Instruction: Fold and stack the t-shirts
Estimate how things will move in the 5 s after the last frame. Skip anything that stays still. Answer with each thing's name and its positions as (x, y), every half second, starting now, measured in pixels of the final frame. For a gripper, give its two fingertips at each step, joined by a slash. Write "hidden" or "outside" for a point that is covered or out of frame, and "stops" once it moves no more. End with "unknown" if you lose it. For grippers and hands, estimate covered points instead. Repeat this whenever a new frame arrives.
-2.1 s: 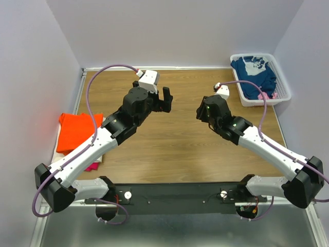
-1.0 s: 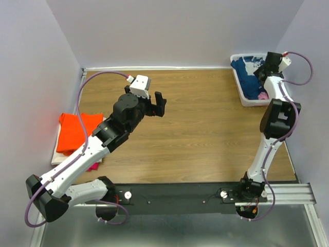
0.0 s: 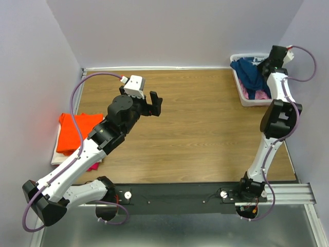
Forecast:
navy blue printed t-shirt: (253, 76) (253, 66) (219, 59) (188, 80) (159, 94) (177, 121) stops
robot's left gripper: (143, 94)/(161, 98) (139, 93)/(158, 96) (135, 92)/(154, 94) (134, 92)/(151, 93) (129, 92)/(146, 91) (129, 110)/(144, 105) (125, 122)/(139, 115) (120, 118)/(134, 110) stops
robot's right gripper: (259, 69)/(259, 69) (259, 38)/(259, 38) (218, 23)/(218, 23) (183, 45)/(183, 45) (164, 66)/(164, 66) (207, 112)/(217, 115) (176, 145)/(184, 144) (163, 145)/(171, 143) (157, 133)/(165, 131) (160, 134)/(164, 133) (162, 134)/(163, 134)

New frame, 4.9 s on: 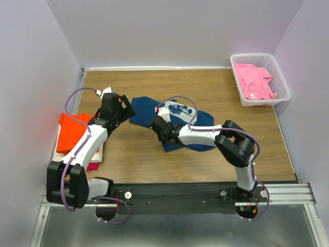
navy blue printed t-shirt: (178, 123) (178, 123) (178, 123) (181, 122) (189, 122) (189, 123) (187, 124) (181, 125) stops
robot's left gripper: (119, 118)/(133, 111) (120, 118)/(134, 111) (124, 120)/(137, 113) (130, 130)/(143, 123) (139, 129)/(149, 123) (150, 120)/(150, 120) (137, 103)/(137, 103) (128, 119)/(139, 115) (127, 133)/(135, 129) (125, 134)/(133, 130) (129, 130)/(129, 130)
robot's right gripper: (161, 134)/(164, 134) (166, 132)/(166, 132) (195, 115)/(195, 115) (223, 104)/(223, 104) (236, 95)/(236, 95) (235, 95)/(235, 95) (233, 95)/(233, 95) (231, 97)/(231, 97) (223, 99)/(223, 99) (221, 102)/(221, 102) (220, 105)/(220, 105)

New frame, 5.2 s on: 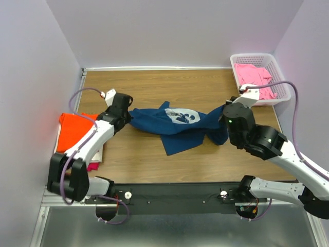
navy blue printed t-shirt: (181, 125) (174, 122) (171, 107) (170, 64) (176, 51) (174, 95) (173, 106) (173, 104) (172, 103) stops
robot's left gripper: (126, 118)/(126, 118) (110, 84)/(110, 84) (116, 71)/(116, 71) (107, 13)/(107, 13) (106, 30)/(106, 30) (117, 113)/(117, 113) (117, 125)/(117, 125) (118, 121)/(118, 121) (118, 120)/(118, 120) (117, 119)/(117, 119) (114, 120)/(114, 120)
robot's right gripper: (226, 104)/(226, 104) (227, 91)/(227, 91) (212, 55)/(212, 55) (232, 7)/(232, 7) (241, 26)/(241, 26) (232, 112)/(232, 112) (225, 135)/(225, 135) (222, 110)/(222, 110) (219, 89)/(219, 89) (217, 84)/(217, 84) (220, 81)/(220, 81)

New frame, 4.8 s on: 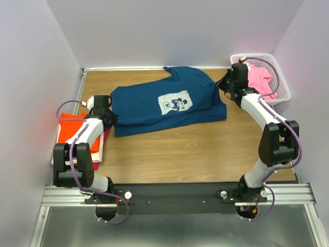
robot's left gripper: (115, 120)/(115, 120) (114, 120)/(114, 120) (113, 117)/(113, 117) (112, 117)/(114, 115) (107, 119)/(117, 109) (122, 118)/(134, 110) stops
robot's right gripper: (218, 82)/(218, 82) (219, 81)/(219, 81) (218, 76)/(218, 76) (214, 76)/(214, 76) (209, 77)/(209, 77) (205, 82)/(209, 84) (199, 93)/(202, 95) (199, 97)/(203, 99) (199, 98)/(199, 98) (195, 91)/(195, 91) (185, 89)/(185, 89)

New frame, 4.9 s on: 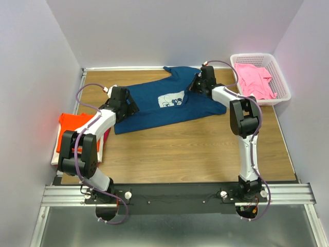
navy blue printed t-shirt: (171, 100) (171, 100) (171, 100) (171, 100) (171, 100) (171, 100) (174, 106) (179, 118) (179, 120) stops
robot's left gripper: (124, 117)/(136, 110) (124, 117)/(136, 110) (124, 117)/(136, 110) (126, 122)/(137, 114) (125, 125)/(135, 116) (122, 125)/(132, 116) (122, 131)/(131, 122) (123, 141)/(134, 131) (123, 136)/(133, 127) (126, 136)/(137, 127) (127, 136)/(138, 128)
robot's right gripper: (187, 89)/(187, 89) (180, 86)/(181, 86) (185, 86)/(194, 89) (211, 99)/(220, 104) (209, 99)/(217, 103) (204, 102)/(212, 106) (210, 108)/(217, 114) (222, 135)/(229, 143) (224, 128)/(233, 137) (212, 121)/(221, 128) (216, 124)/(224, 132)

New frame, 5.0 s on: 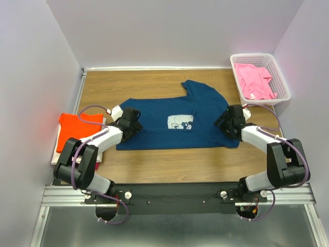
navy blue printed t-shirt: (182, 121) (185, 128) (187, 132) stops
robot's left gripper: (127, 136)/(138, 128) (130, 138)/(141, 130) (128, 127)/(140, 119) (120, 105)/(131, 99) (125, 110)/(135, 104) (131, 107)/(134, 106) (135, 110)/(137, 109) (143, 125)/(146, 124) (141, 115)/(145, 114) (140, 122)/(144, 120) (141, 122)/(145, 121)
robot's right gripper: (216, 124)/(224, 132) (221, 135)/(230, 144) (221, 120)/(232, 128) (208, 92)/(217, 96) (198, 107)/(207, 109) (199, 108)/(209, 110) stops

